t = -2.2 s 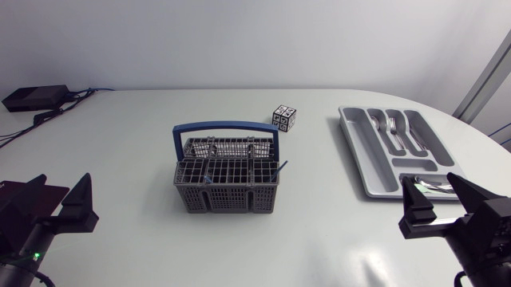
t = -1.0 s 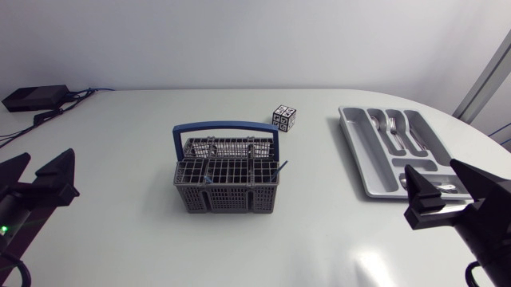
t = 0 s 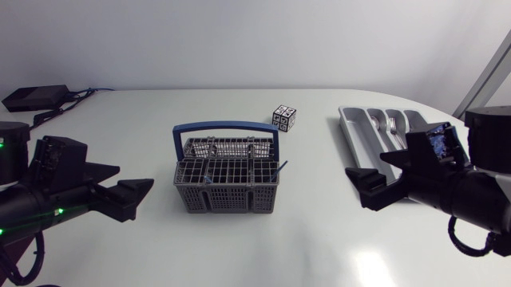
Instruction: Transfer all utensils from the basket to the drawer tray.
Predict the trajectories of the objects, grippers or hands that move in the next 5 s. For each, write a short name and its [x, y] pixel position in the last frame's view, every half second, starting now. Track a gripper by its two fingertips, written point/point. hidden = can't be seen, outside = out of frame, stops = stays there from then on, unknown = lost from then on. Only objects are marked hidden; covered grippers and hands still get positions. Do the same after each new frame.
blue straw: [271, 180] [271, 180] [271, 180] [271, 180] [271, 180] [271, 179] [280, 159] [332, 137] [381, 140] [387, 150] [372, 161]
robot's left gripper: [120, 168]/[156, 182] [144, 173]/[171, 201] [162, 159]/[185, 190] [171, 162]/[193, 194] [177, 164]/[198, 196] [179, 165]/[199, 198] [179, 165]/[200, 198] [181, 163]/[202, 196] [195, 167]/[213, 202] [199, 171]/[216, 205] [202, 172]/[218, 206]
robot's right gripper: [343, 173]/[380, 158] [316, 197]/[343, 174] [290, 199]/[314, 172] [274, 182]/[290, 164] [273, 176]/[278, 170] [274, 169]/[274, 169] [278, 150]/[278, 149] [325, 121]/[325, 121] [385, 136]/[385, 136] [396, 134]/[396, 134] [378, 143]/[381, 143]

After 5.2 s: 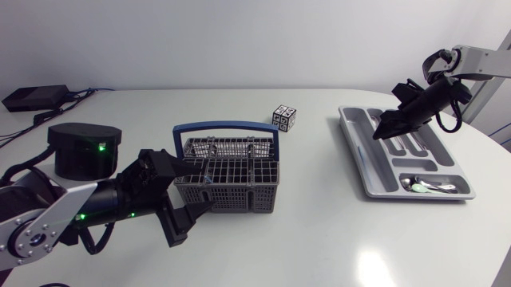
blue straw: [218, 189] [218, 189] [218, 189] [216, 187] [206, 163] [199, 138] [222, 170] [230, 173] [236, 178] [241, 181] [329, 145]
robot's left gripper: [202, 169]/[219, 204] [206, 164]/[221, 194] [208, 166]/[218, 184] [212, 172]/[214, 175] [205, 154]/[205, 154] [196, 111]/[196, 111] [222, 143]/[222, 143] [228, 141]/[229, 142] [234, 145]/[234, 145] [232, 141]/[232, 141] [166, 78]/[166, 78]
robot's right gripper: [373, 140]/[381, 140] [359, 138]/[373, 135] [327, 159]/[342, 151] [315, 169]/[329, 160] [307, 173]/[321, 161] [287, 176]/[302, 156] [245, 202]/[260, 173] [235, 210]/[246, 186] [232, 210]/[239, 197] [234, 204]/[235, 202] [316, 166]/[317, 165]

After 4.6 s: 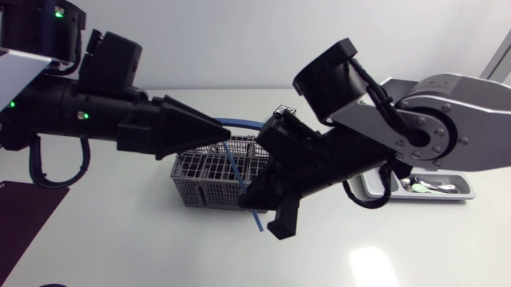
blue straw: [242, 182] [350, 136] [384, 142] [378, 151] [372, 160] [370, 164] stops
gray cutlery basket with blue handle: [224, 167] [224, 167] [224, 167] [224, 167] [224, 167] [227, 167] [242, 167] stops
robot's left gripper: [225, 129]/[225, 129] [155, 85]/[155, 85] [145, 140]/[145, 140] [160, 161]/[160, 162] [143, 148]/[169, 165] [159, 147]/[183, 164] [179, 148]/[202, 169] [179, 148]/[201, 168] [178, 148]/[201, 168] [174, 145]/[198, 165] [169, 141]/[194, 162]
robot's right gripper: [239, 206]/[240, 205] [339, 157]/[340, 156] [376, 157]/[377, 157] [378, 161]/[381, 160] [352, 152]/[369, 148] [295, 160]/[312, 151] [295, 167]/[313, 158] [295, 174]/[313, 164] [296, 174]/[314, 163] [297, 176]/[318, 163] [303, 173]/[329, 158]

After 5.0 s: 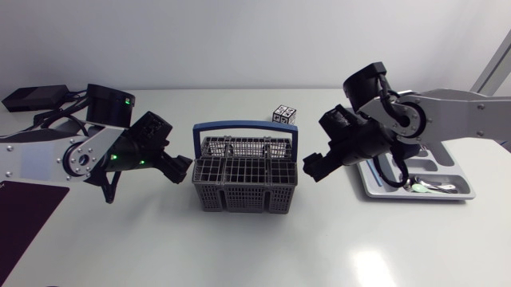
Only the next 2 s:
robot's left gripper: [169, 141]/[194, 162] [119, 129]/[152, 148] [81, 131]/[123, 148] [70, 158]/[115, 169] [68, 177]/[112, 180]
robot's right gripper: [303, 173]/[329, 158] [335, 164]/[365, 149] [355, 155]/[390, 139] [382, 157]/[427, 140] [395, 170]/[443, 161]

